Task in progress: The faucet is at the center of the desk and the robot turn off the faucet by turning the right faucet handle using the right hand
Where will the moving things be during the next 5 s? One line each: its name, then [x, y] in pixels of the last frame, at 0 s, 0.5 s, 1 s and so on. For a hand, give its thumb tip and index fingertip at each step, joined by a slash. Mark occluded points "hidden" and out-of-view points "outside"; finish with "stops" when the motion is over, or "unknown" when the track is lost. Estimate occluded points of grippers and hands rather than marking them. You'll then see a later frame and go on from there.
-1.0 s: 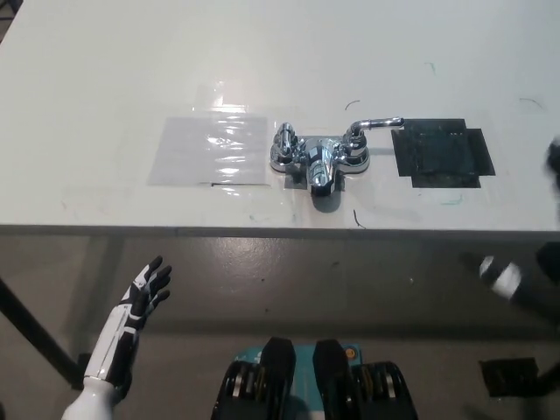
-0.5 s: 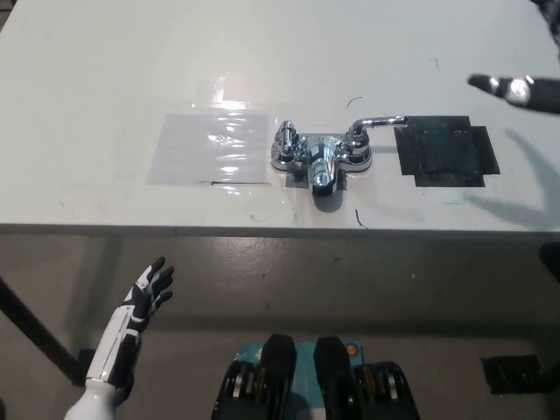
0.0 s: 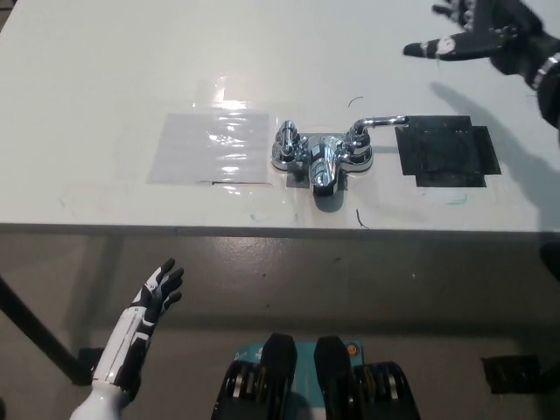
chrome faucet lever handle: [374, 129] [374, 129] [374, 129] [374, 129] [374, 129] [372, 129] [366, 130] [360, 133] [350, 136] [345, 137] [344, 137]
left robot hand: [180, 295]/[172, 259] [187, 296]/[180, 260] [189, 296]/[183, 261] [188, 295]/[184, 261] [190, 300]/[185, 259] stops
right robot hand: [405, 51]/[422, 0] [367, 96]/[382, 31] [356, 119]/[371, 56] [354, 128]/[369, 66] [352, 135]/[368, 74] [349, 140]/[363, 79] [344, 152]/[353, 86] [340, 170]/[340, 97] [323, 172]/[333, 100] [305, 165]/[337, 98] [291, 163]/[345, 97]

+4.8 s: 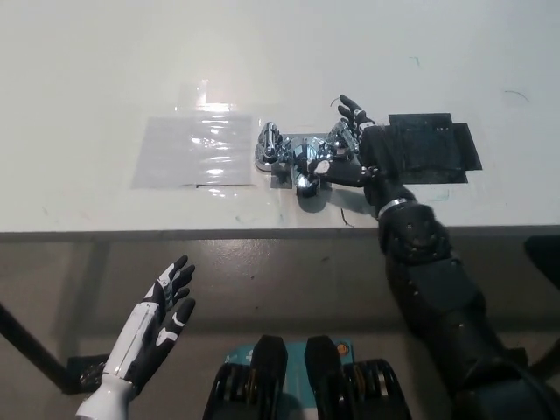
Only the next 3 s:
chrome faucet lever handle: [344, 137] [344, 137] [349, 137] [357, 137] stops
left robot hand: [192, 299]/[186, 256] [191, 299]/[186, 256] [192, 304]/[184, 260] [192, 310]/[181, 266] [183, 307]/[178, 264] [173, 298]/[171, 258] [172, 291]/[168, 256]
right robot hand: [296, 162]/[341, 96] [283, 165]/[350, 98] [295, 143]/[383, 83] [357, 91]/[476, 38] [404, 152]/[531, 74] [401, 305]/[489, 208] [406, 338]/[479, 256]

